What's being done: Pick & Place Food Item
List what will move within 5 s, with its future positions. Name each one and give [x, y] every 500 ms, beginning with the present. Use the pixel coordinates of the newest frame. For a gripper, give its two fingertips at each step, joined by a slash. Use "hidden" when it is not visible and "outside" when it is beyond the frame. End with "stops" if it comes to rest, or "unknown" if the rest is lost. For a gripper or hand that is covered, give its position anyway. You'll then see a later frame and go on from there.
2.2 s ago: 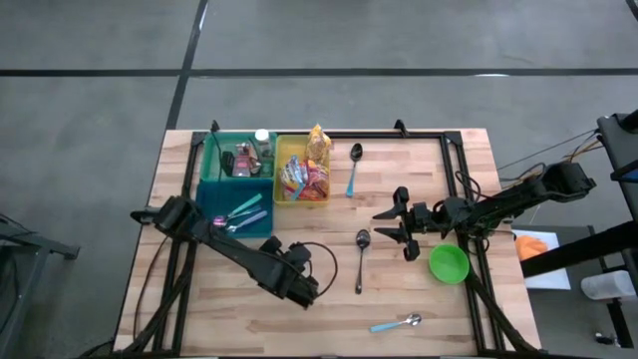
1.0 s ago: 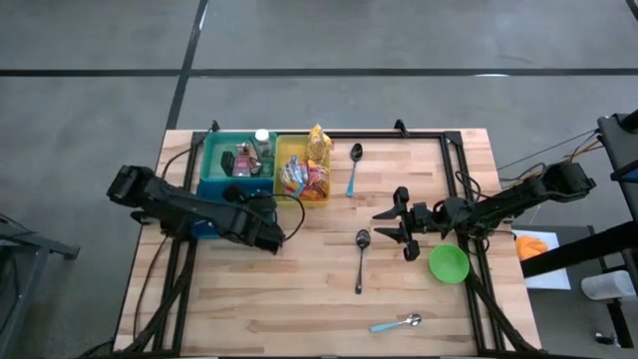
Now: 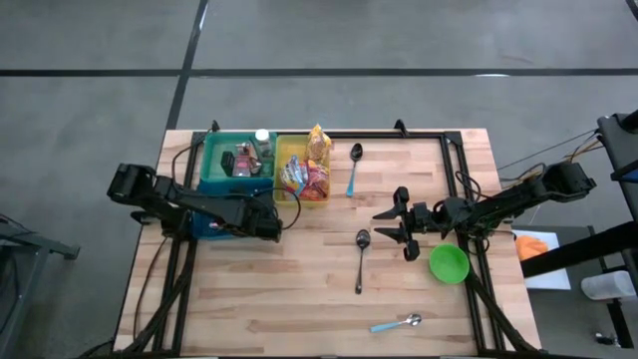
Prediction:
robot's left gripper: [260, 204]/[262, 205] [260, 204]/[262, 206] [257, 201]/[265, 210] [260, 198]/[271, 209] [265, 200]/[280, 203] [285, 203]/[297, 208] [305, 196]/[312, 212] stops

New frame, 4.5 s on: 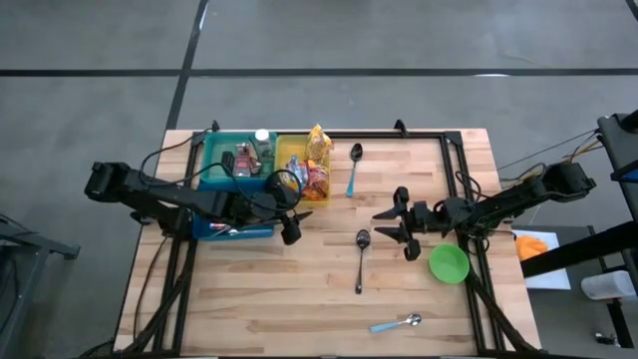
steel spoon: [361, 259] [361, 259] [361, 259] [361, 259] [361, 259] [361, 260] [362, 260] [349, 255] [333, 248] [319, 244] [308, 242]
robot's right gripper: [374, 228]/[373, 218] [374, 223]/[372, 215] [360, 226]/[364, 223] [360, 256]/[367, 254] [360, 252]/[368, 251] [359, 251]/[367, 251] [361, 251]/[365, 251] [358, 249]/[359, 249] [336, 240]/[336, 240] [316, 237]/[316, 237] [304, 236]/[304, 236]

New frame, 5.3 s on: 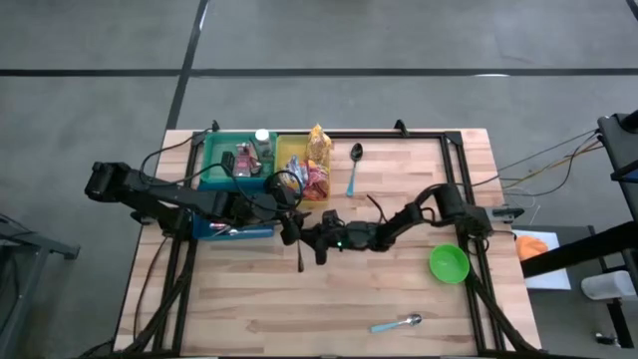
robot's right gripper: [294, 232]/[294, 232] [287, 237]/[287, 237] [291, 240]/[292, 240] [297, 241]/[298, 241] [297, 241]/[299, 240] [294, 242]/[300, 238] [300, 238]/[306, 233] [319, 232]/[324, 227] [347, 230]/[351, 223] [374, 215]/[376, 209] [382, 212]/[385, 204]

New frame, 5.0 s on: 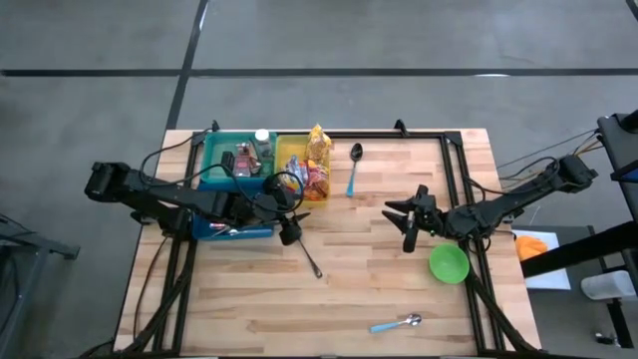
robot's left gripper: [303, 196]/[310, 213] [303, 196]/[310, 213] [302, 198]/[311, 212] [291, 208]/[303, 214] [289, 222]/[302, 224] [296, 232]/[312, 233] [296, 243]/[312, 240] [296, 242]/[312, 238] [300, 244]/[314, 237] [297, 245]/[311, 237] [296, 249]/[310, 241]

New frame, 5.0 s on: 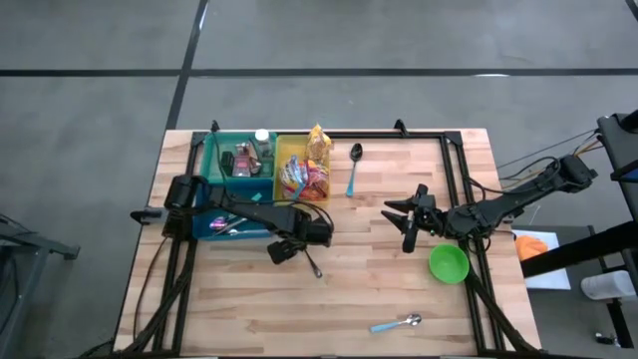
steel spoon: [303, 250] [302, 251] [301, 252] [301, 252] [302, 245] [300, 228] [274, 217] [247, 207] [231, 211] hidden hidden
robot's left gripper: [296, 249]/[310, 241] [294, 249]/[307, 242] [296, 246]/[301, 244] [299, 244]/[300, 244] [304, 240]/[304, 240] [303, 223]/[303, 223] [276, 204]/[276, 203] [252, 199]/[253, 199] [235, 203]/[235, 203] [232, 212]/[232, 211] [238, 216]/[238, 216]

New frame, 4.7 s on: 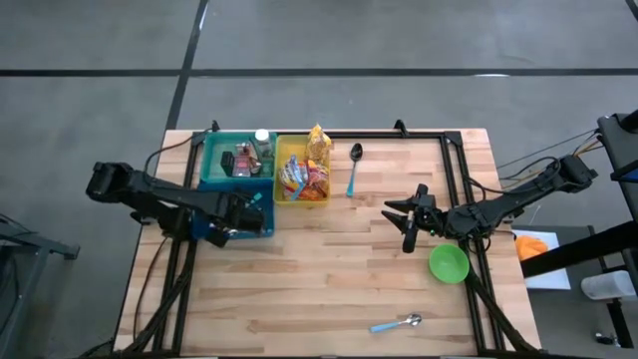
robot's left gripper: [235, 214]/[235, 213] [238, 217]/[239, 215] [236, 221]/[244, 210] [240, 213]/[249, 202] [281, 174]/[293, 182] [307, 182]/[313, 196] [304, 192]/[304, 210] [296, 198]/[297, 215] stops

